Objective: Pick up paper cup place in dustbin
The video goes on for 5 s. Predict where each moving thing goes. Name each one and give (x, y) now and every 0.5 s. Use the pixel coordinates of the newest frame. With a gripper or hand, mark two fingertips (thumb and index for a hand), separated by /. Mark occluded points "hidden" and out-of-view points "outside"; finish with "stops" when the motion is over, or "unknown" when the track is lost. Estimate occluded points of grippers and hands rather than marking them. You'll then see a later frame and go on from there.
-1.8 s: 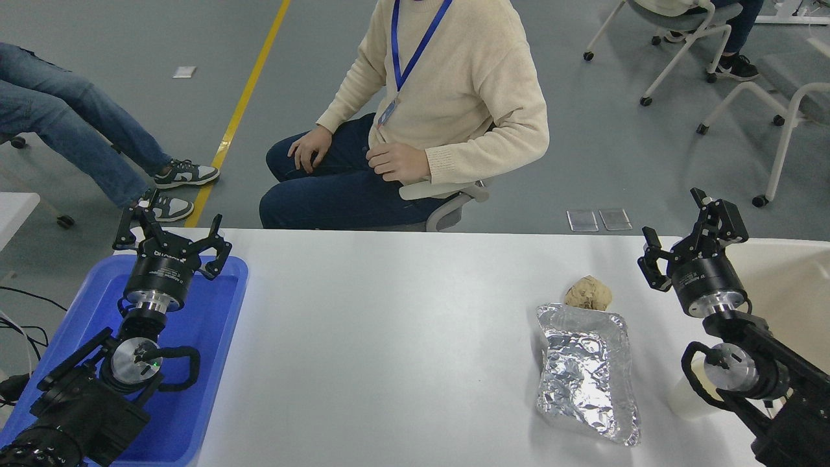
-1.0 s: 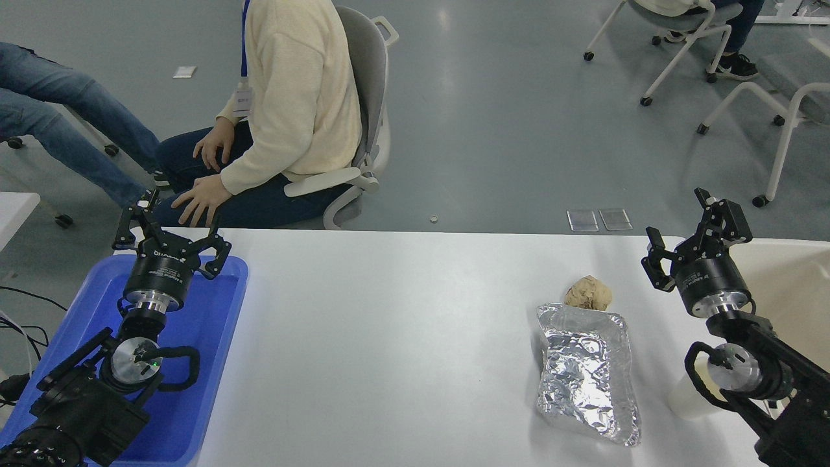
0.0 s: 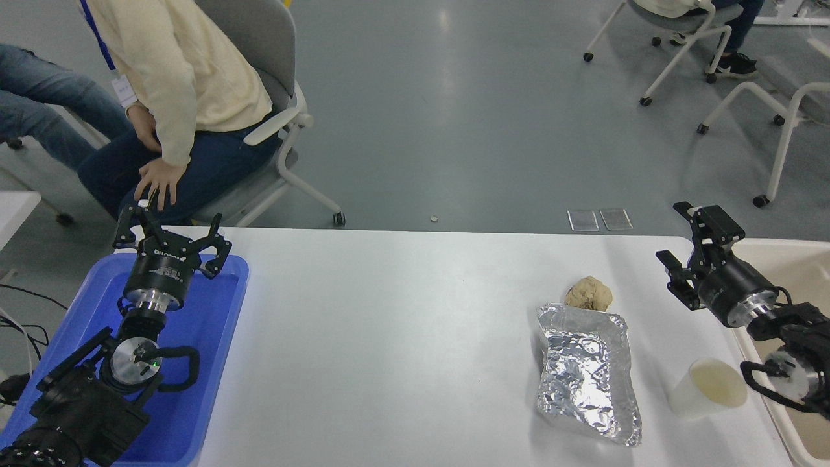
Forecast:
left hand: (158, 140)/(158, 150) (154, 117)/(149, 126) (148, 110)/(143, 118) (152, 109)/(151, 117) (156, 108)/(160, 116) (157, 108)/(161, 115) (158, 107)/(162, 114) (166, 102)/(169, 112) (173, 99)/(178, 110) stops
right hand: (140, 173)/(135, 200) (151, 150)/(144, 170) (154, 142)/(147, 160) (164, 142)/(158, 160) (171, 144)/(165, 161) stops
robot's right gripper: (675, 208)/(660, 252) (682, 228)/(708, 263) (684, 274)/(737, 294) (700, 265)/(772, 266) (687, 237)/(763, 232) (700, 239)/(778, 245) (751, 308)/(829, 319) (727, 355)/(793, 365) (718, 379)/(779, 389) (737, 396)/(737, 396) (732, 393)/(732, 393)

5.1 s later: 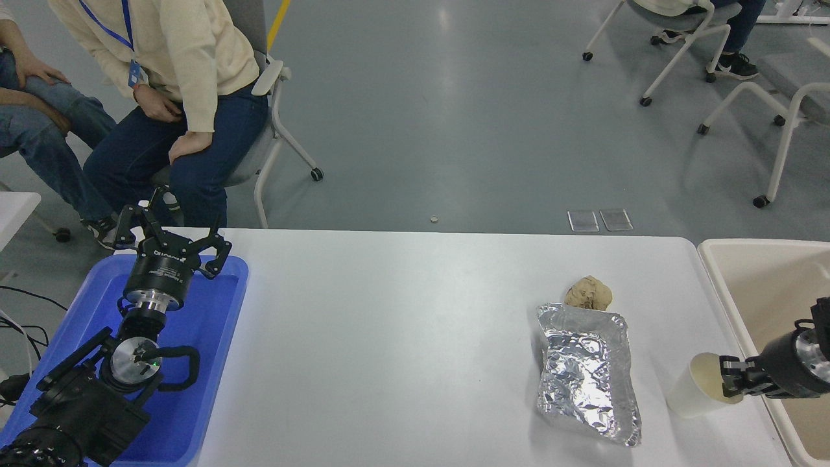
white paper cup: (705, 385) (725, 358) (734, 257) (748, 170) (812, 226) (829, 260) (829, 267) hidden hidden hidden hidden
left hand: (172, 101)/(178, 115) (171, 105)/(179, 121) (172, 105)/(181, 122) (172, 105)/(182, 122) (171, 105)/(181, 121) (174, 105)/(183, 121) (169, 104)/(179, 118) (150, 73)/(165, 79) (140, 57)/(155, 68) (133, 54)/(123, 75) (130, 53)/(105, 79)
robot's right gripper: (732, 393)/(732, 393) (756, 364)/(756, 364) (770, 250)/(770, 250) (783, 157)/(783, 157) outside outside outside outside outside outside (811, 303)/outside

